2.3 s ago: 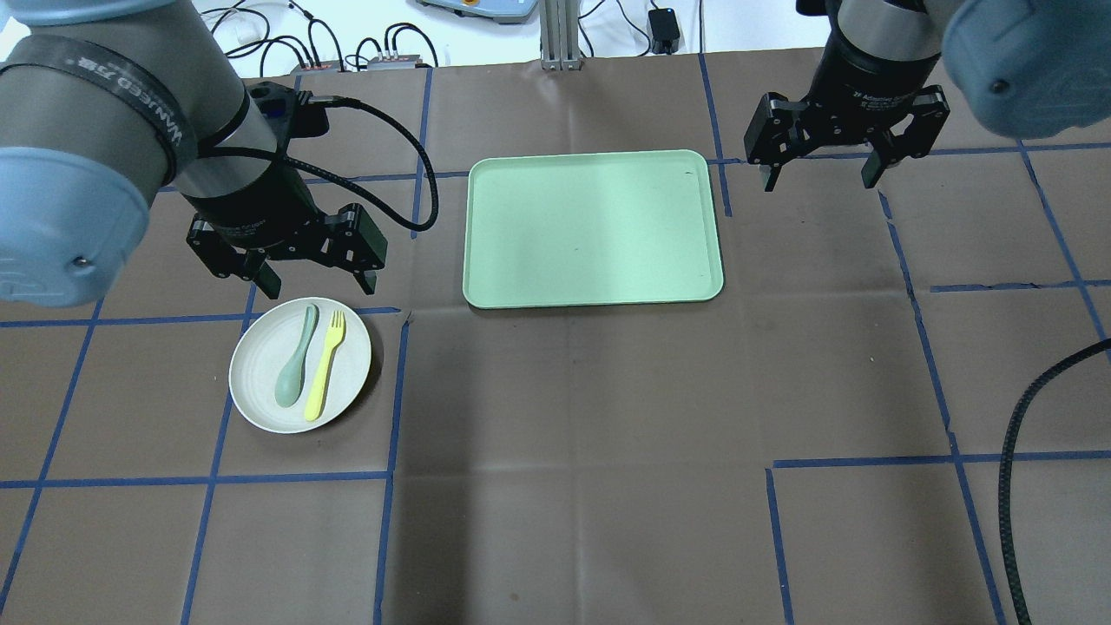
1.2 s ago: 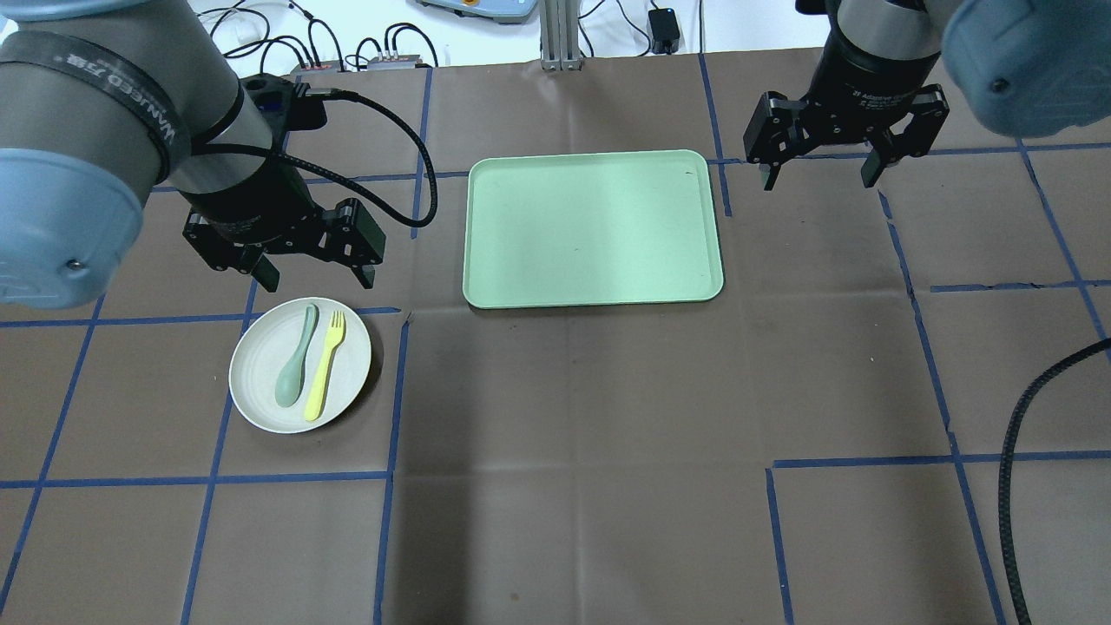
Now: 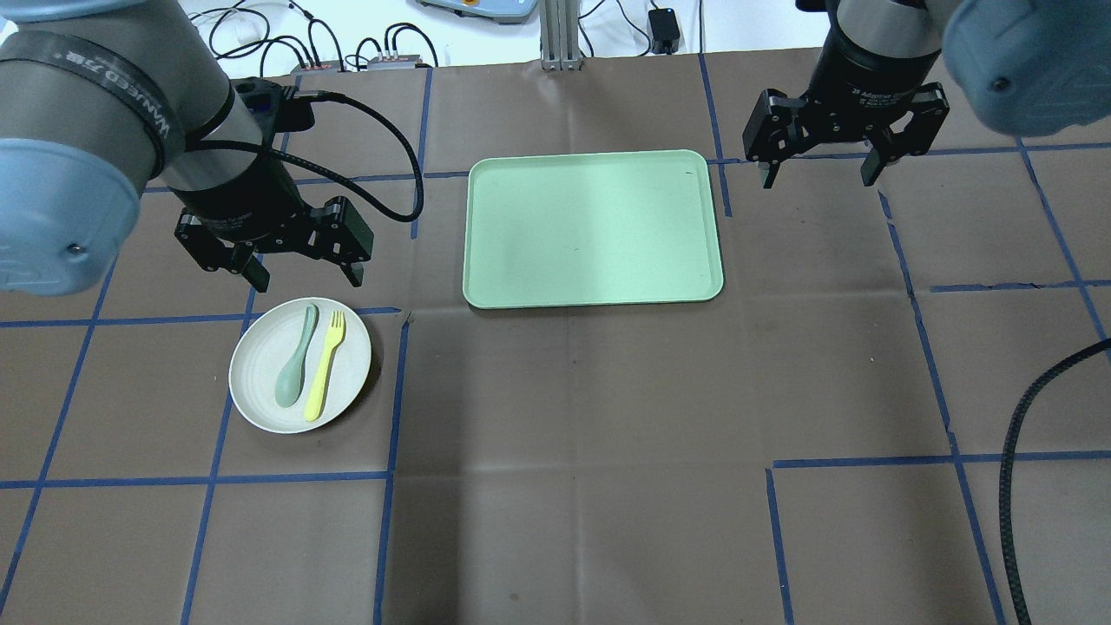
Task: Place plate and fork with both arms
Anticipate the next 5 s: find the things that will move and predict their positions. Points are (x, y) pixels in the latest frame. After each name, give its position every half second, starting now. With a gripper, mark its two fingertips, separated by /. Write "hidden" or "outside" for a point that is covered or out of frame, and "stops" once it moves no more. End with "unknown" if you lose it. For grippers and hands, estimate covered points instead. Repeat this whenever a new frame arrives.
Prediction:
white round plate: (300, 365) (300, 365) (300, 365) (300, 365) (300, 365) (300, 365) (300, 365) (300, 365) (302, 365) (305, 359) (315, 342)
yellow plastic fork: (325, 365) (325, 365) (325, 365) (325, 365) (325, 365) (325, 365) (325, 365) (325, 365) (326, 365) (329, 355) (339, 341)
pale green spoon: (297, 358) (297, 358) (297, 358) (297, 358) (297, 358) (297, 358) (297, 358) (297, 358) (298, 358) (301, 352) (310, 337)
robot's left gripper: (270, 285)/(355, 279) (235, 291)/(319, 284) (174, 324)/(251, 318) (150, 331)/(215, 332) (168, 345)/(222, 349) (187, 362)/(236, 364) (208, 368)/(257, 364) (219, 368)/(259, 361) (234, 368)/(250, 365) (244, 364)/(246, 364) (249, 347)/(251, 347)
robot's right gripper: (770, 180)/(862, 178) (772, 184)/(864, 182) (776, 193)/(869, 192) (783, 211)/(879, 210) stops

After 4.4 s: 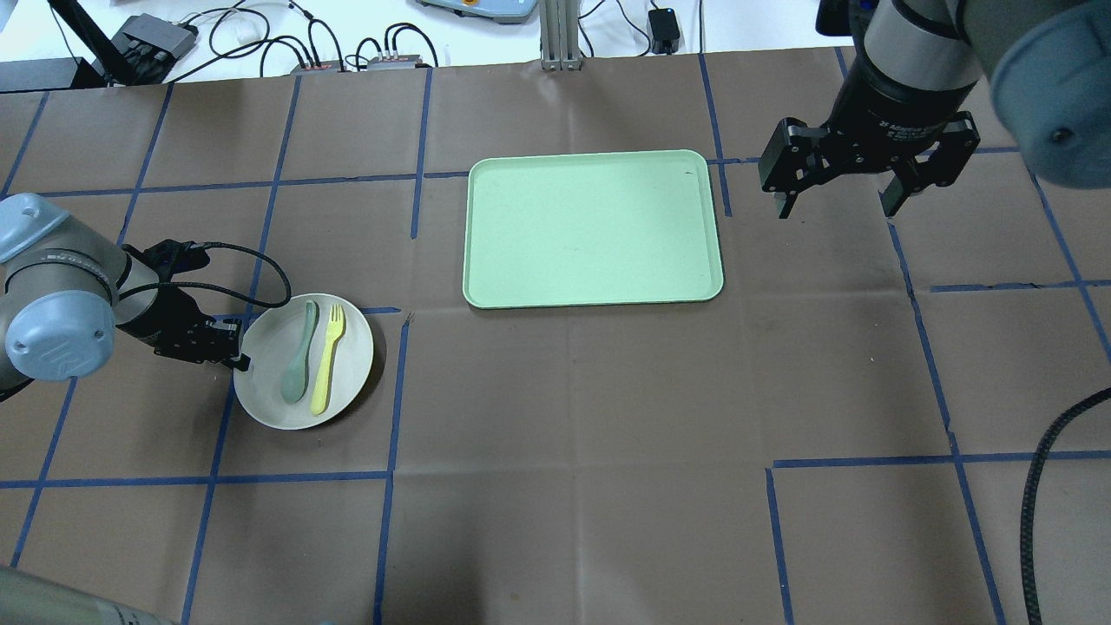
white round plate: (304, 361) (312, 347) (346, 306) (428, 256) (513, 212) (565, 202) (584, 206) stops
yellow plastic fork: (328, 358) (336, 345) (371, 304) (448, 254) (530, 211) (581, 202) (599, 206) stops
pale green spoon: (300, 354) (307, 342) (341, 302) (421, 253) (505, 211) (557, 202) (575, 206) stops
robot's left gripper: (243, 365)/(246, 364) (247, 353)/(249, 352) (276, 317)/(278, 316) (355, 261)/(357, 261) (451, 219)/(453, 219) (507, 207)/(509, 206) (522, 217)/(524, 216) (516, 220)/(527, 216) (471, 220)/(520, 203) (371, 219)/(443, 213) (264, 257)/(353, 258)
robot's right gripper: (785, 209)/(882, 208) (784, 209)/(881, 207) (784, 209)/(880, 208) (784, 211)/(880, 210) (784, 212)/(880, 210) (785, 212)/(881, 210) (784, 212)/(880, 210) (784, 212)/(880, 210) (784, 208)/(880, 207) (782, 204)/(878, 204) (759, 177)/(851, 180)

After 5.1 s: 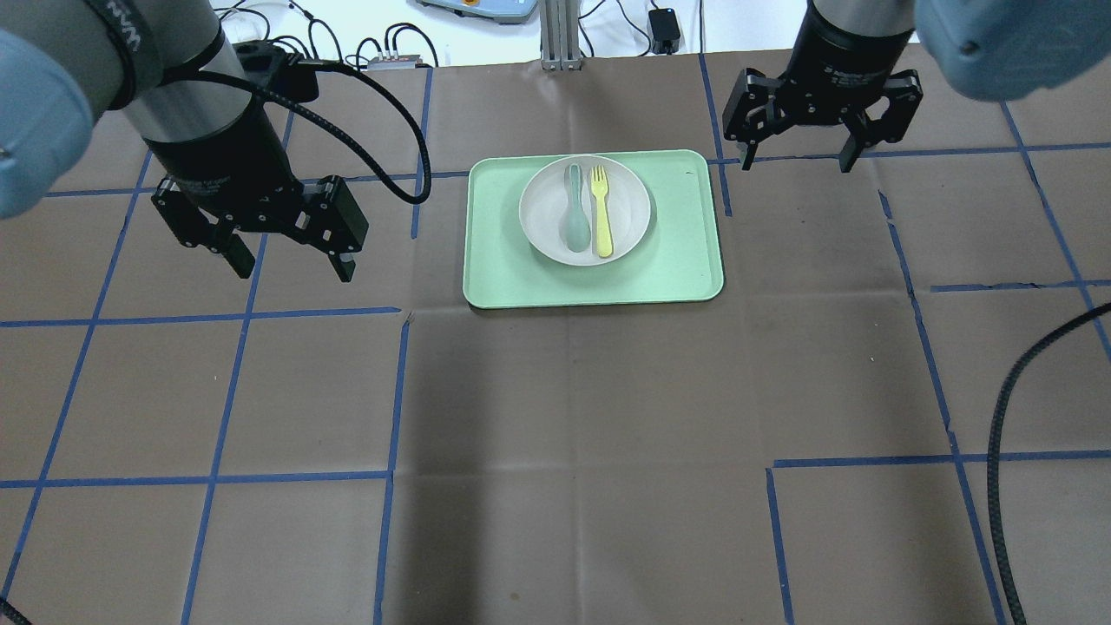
robot's left gripper: (255, 271)/(346, 274) (247, 310)/(338, 313) (235, 305)/(327, 308) (239, 292)/(329, 294) (236, 293)/(325, 296) (239, 301)/(327, 305) (238, 298)/(326, 302) (245, 298)/(331, 303) stops
robot's right gripper: (750, 164)/(840, 167) (674, 131)/(755, 130) (609, 132)/(681, 130) (595, 152)/(655, 150) (598, 177)/(629, 177) (597, 189)/(625, 188) (598, 201)/(626, 200) (599, 211)/(626, 210) (600, 211)/(623, 211) (606, 210)/(615, 210) (603, 203)/(613, 202)

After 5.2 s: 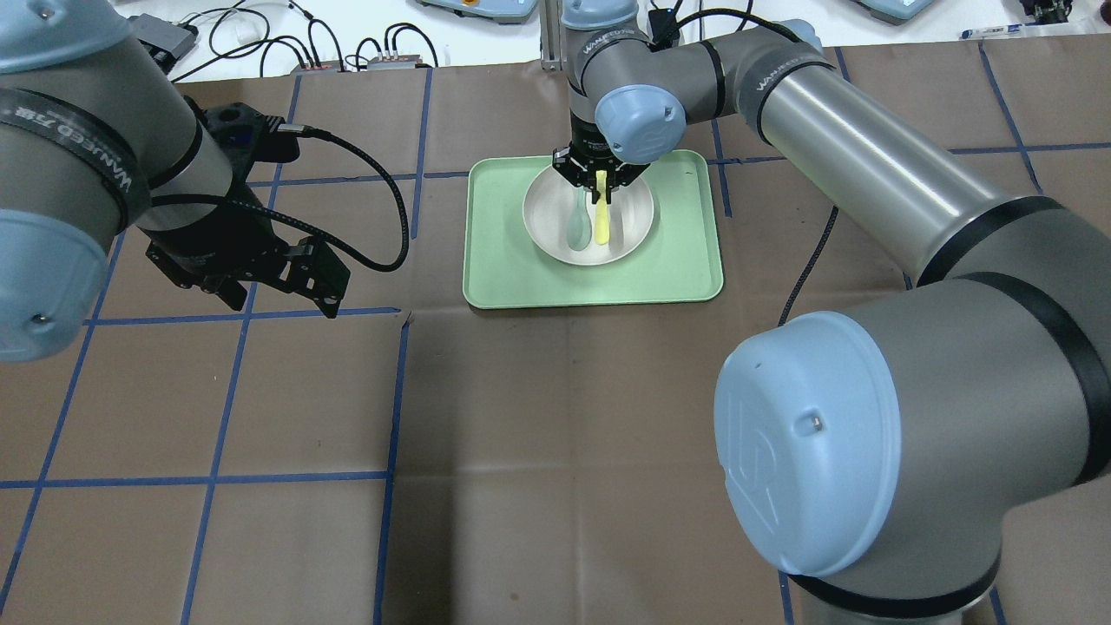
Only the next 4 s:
yellow plastic fork: (601, 198) (637, 201) (662, 208) (685, 215) stops
robot's right gripper: (601, 197)/(611, 197) (631, 200)/(641, 199) (677, 203)/(687, 202) (684, 215)/(694, 214) (679, 209)/(700, 208) (682, 180)/(746, 176) (738, 191)/(813, 185) (767, 215)/(851, 209) (778, 252)/(871, 245)

